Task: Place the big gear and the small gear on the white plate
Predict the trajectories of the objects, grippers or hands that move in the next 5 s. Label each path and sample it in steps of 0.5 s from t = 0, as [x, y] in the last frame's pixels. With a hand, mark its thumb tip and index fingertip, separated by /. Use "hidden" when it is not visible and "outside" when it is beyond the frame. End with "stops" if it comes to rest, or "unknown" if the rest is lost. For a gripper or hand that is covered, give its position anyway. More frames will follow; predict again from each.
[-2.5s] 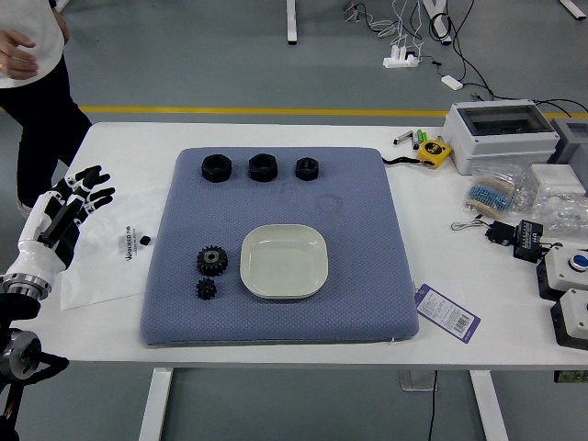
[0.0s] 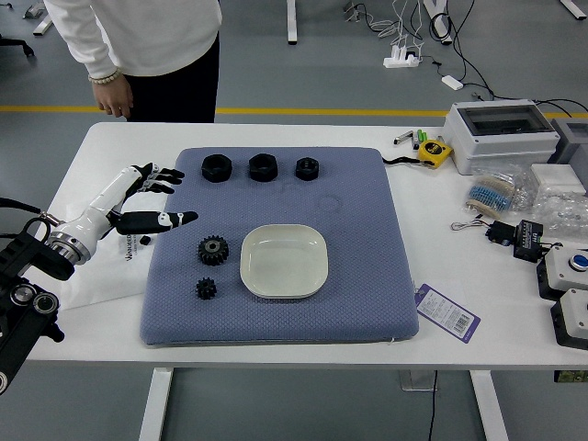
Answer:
big black gear: [213, 250] [213, 250] [213, 250] [213, 250] [213, 250] [211, 255] [214, 255] [220, 241] [246, 231] [280, 253] [279, 271]
black and white robot hand: [197, 216]/[184, 175] [196, 246]/[202, 198] [215, 261]/[227, 212] [222, 264]/[234, 217] [217, 271]/[229, 225] [215, 274]/[223, 238] [218, 275]/[225, 241] [226, 259]/[232, 228] [252, 251]/[259, 217] [282, 274]/[295, 239] [278, 291]/[293, 258]
human hand on the left: [131, 104]/[127, 117] [131, 104]/[127, 117] [71, 148]/[73, 156] [85, 145]/[67, 165] stops

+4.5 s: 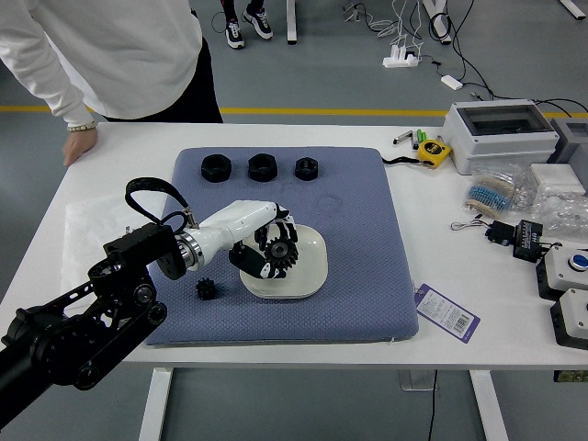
big black gear: [280, 253] [279, 271] [298, 279] stops
black and white robot hand: [282, 274]/[295, 239] [278, 291]/[293, 258] [284, 287]/[297, 249] [249, 276]/[259, 236] [220, 282]/[229, 243] [215, 297]/[226, 258] [208, 302]/[222, 266] [208, 302]/[223, 269] [210, 301]/[222, 271] stops

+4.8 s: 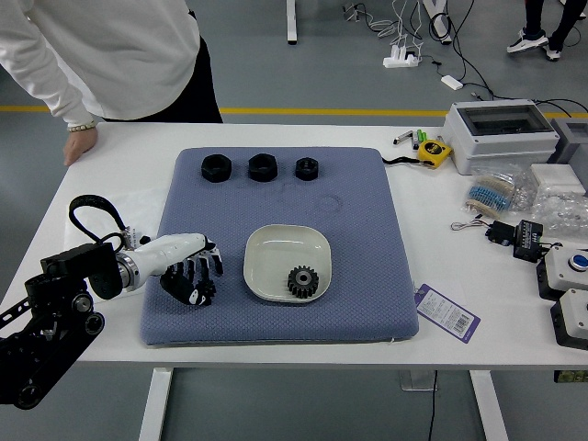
small black gear: [206, 289] [203, 289] [201, 280] [214, 256] [252, 247] [284, 242] [287, 253] [288, 248] stops
black and white robot hand: [210, 302]/[220, 274] [208, 302]/[218, 275] [206, 291]/[216, 265] [220, 269]/[230, 241] [257, 259]/[268, 232] [287, 252]/[300, 223] [284, 254]/[300, 222] [287, 255]/[302, 218] [281, 223]/[279, 178] [240, 185]/[228, 149] [173, 179]/[175, 153]
human hand on the left: [89, 147]/[66, 165] [89, 147]/[66, 165] [89, 147]/[66, 165] [89, 147]/[66, 165] [89, 147]/[66, 165] [89, 147]/[66, 165] [89, 147]/[66, 165] [85, 146]/[67, 164] [78, 154]/[64, 163] outside outside

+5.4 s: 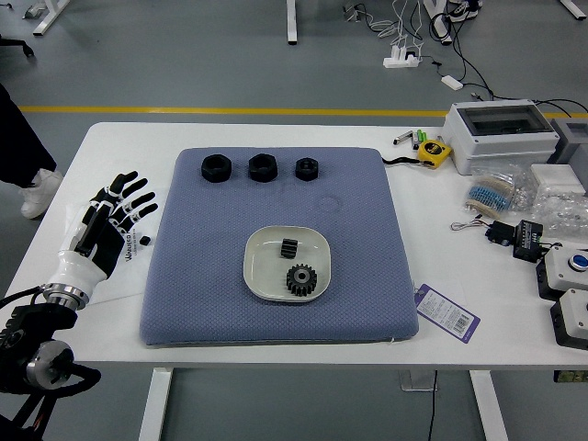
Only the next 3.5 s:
black and white robot hand: [107, 205]/[137, 174] [89, 217]/[117, 183] [98, 219]/[126, 183] [76, 193]/[96, 171] [50, 169]/[74, 158] [22, 158]/[56, 148] [7, 157]/[38, 144] [17, 160]/[43, 149]

